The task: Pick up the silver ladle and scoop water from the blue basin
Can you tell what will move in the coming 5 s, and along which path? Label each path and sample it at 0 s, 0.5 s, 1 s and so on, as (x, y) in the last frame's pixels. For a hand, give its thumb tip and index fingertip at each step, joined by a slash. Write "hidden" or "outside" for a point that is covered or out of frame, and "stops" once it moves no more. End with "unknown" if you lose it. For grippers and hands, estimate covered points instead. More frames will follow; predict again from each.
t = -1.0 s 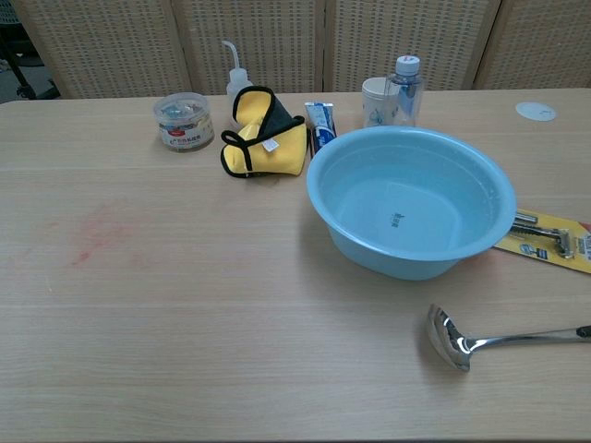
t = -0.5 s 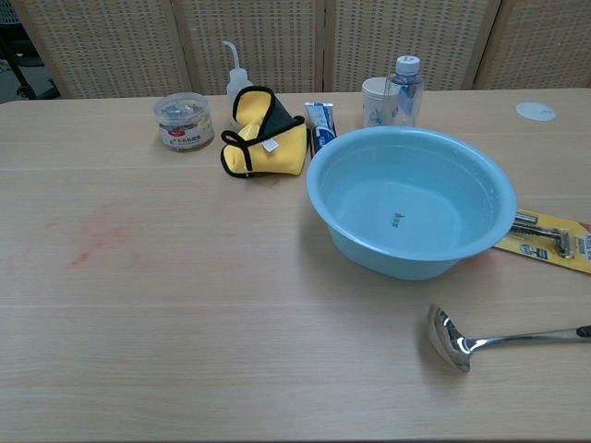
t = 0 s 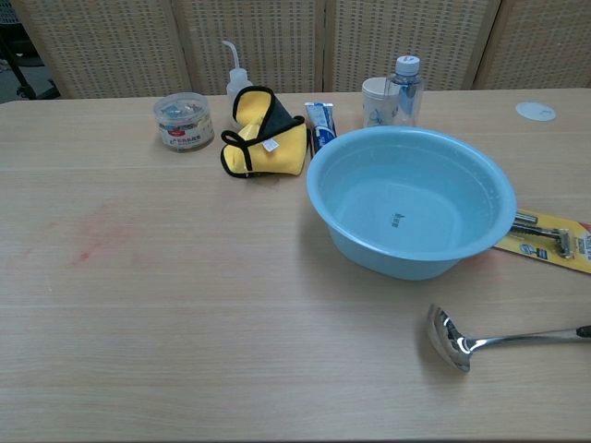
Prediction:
silver ladle: (517, 340) (517, 340) (517, 340) (517, 340) (517, 340) (517, 340) (519, 345) (520, 353) (526, 347) (556, 309) (559, 232)
five-fingered robot hand: outside (546, 271)/(589, 305) (557, 289)/(586, 328) (569, 295)/(589, 339) (573, 304)/(589, 343) (577, 313)/(589, 343) (581, 322)/(589, 340) (587, 319)/(589, 334) outside outside outside

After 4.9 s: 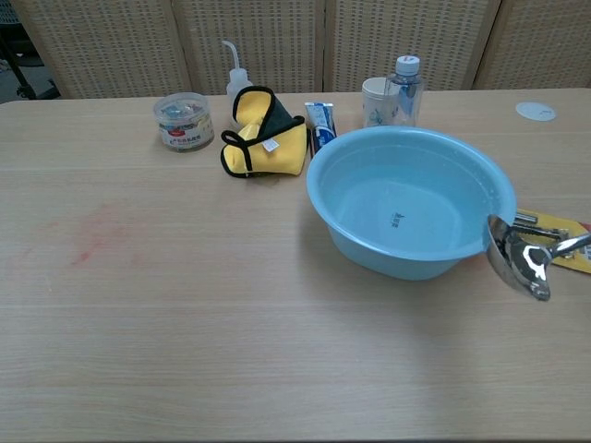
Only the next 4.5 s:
silver ladle: (571, 246) (486, 144) (409, 121) (424, 127) (445, 137) (457, 163) (459, 179) (463, 195) (452, 186) (446, 161)
five-fingered robot hand: outside (589, 85)/(589, 102) (487, 79)/(496, 91) (496, 82)/(505, 95) (508, 81)/(518, 94) (515, 102)/(526, 113) (523, 126)/(534, 137) (530, 149)/(540, 161) (524, 138)/(534, 148) (523, 113)/(533, 124)

